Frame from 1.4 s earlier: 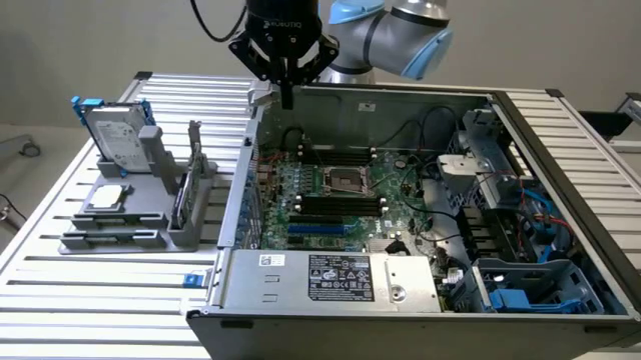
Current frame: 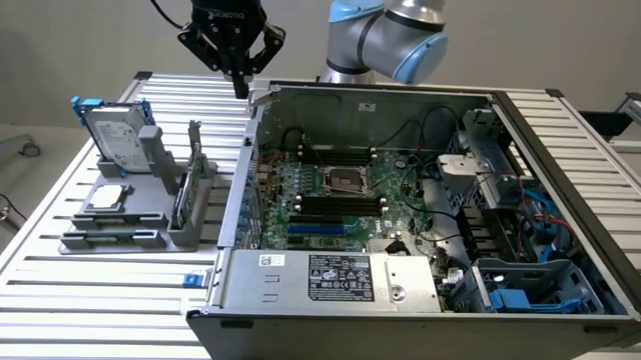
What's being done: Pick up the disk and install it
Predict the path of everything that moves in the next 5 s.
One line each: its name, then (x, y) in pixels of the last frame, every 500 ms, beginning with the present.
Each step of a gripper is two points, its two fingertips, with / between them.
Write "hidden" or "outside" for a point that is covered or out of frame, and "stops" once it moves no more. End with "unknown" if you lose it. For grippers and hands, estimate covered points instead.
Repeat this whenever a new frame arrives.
gripper: (241, 95)/(240, 95) (225, 94)/(225, 94) (209, 92)/(208, 92) (194, 89)/(194, 89) (180, 85)/(180, 85) (168, 81)/(168, 81) (158, 77)/(158, 77) (149, 74)/(149, 74) (140, 71)/(139, 71) (127, 69)/(126, 69) (113, 68)/(113, 68)

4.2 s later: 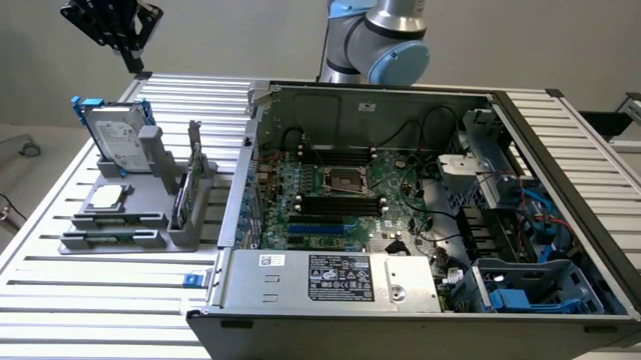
gripper: (135, 70)/(135, 70) (121, 68)/(121, 68) (108, 68)/(108, 68) (100, 68)/(99, 68) (96, 70)/(95, 70) (93, 72)/(92, 72) stops

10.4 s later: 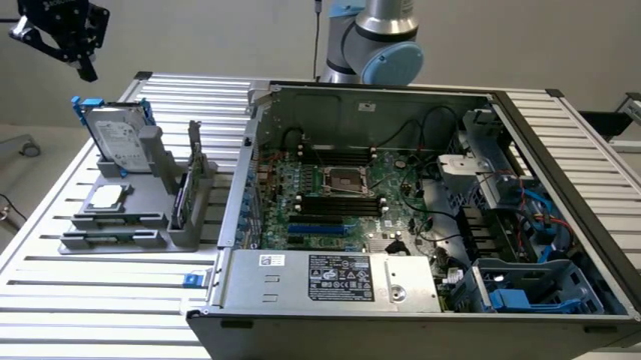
gripper: (89, 79)/(89, 79) (89, 79)/(89, 79) (89, 79)/(89, 79) (89, 79)/(89, 80) (89, 80)/(89, 80) (89, 80)/(89, 80) (90, 79)/(90, 80) (87, 79)/(87, 79) (88, 77)/(84, 84) (91, 79)/(84, 90) (92, 84)/(85, 96)

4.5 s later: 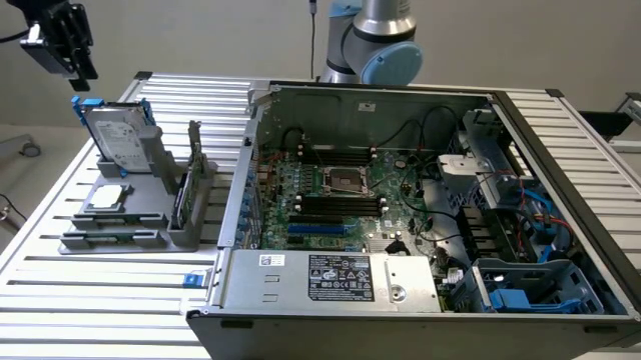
gripper: (91, 79)/(84, 90) (92, 84)/(85, 96) (94, 87)/(85, 101) (93, 91)/(85, 105) (95, 96)/(86, 110) (97, 100)/(89, 115) (99, 105)/(91, 119) (102, 110)/(94, 124) (103, 114)/(95, 128) stops

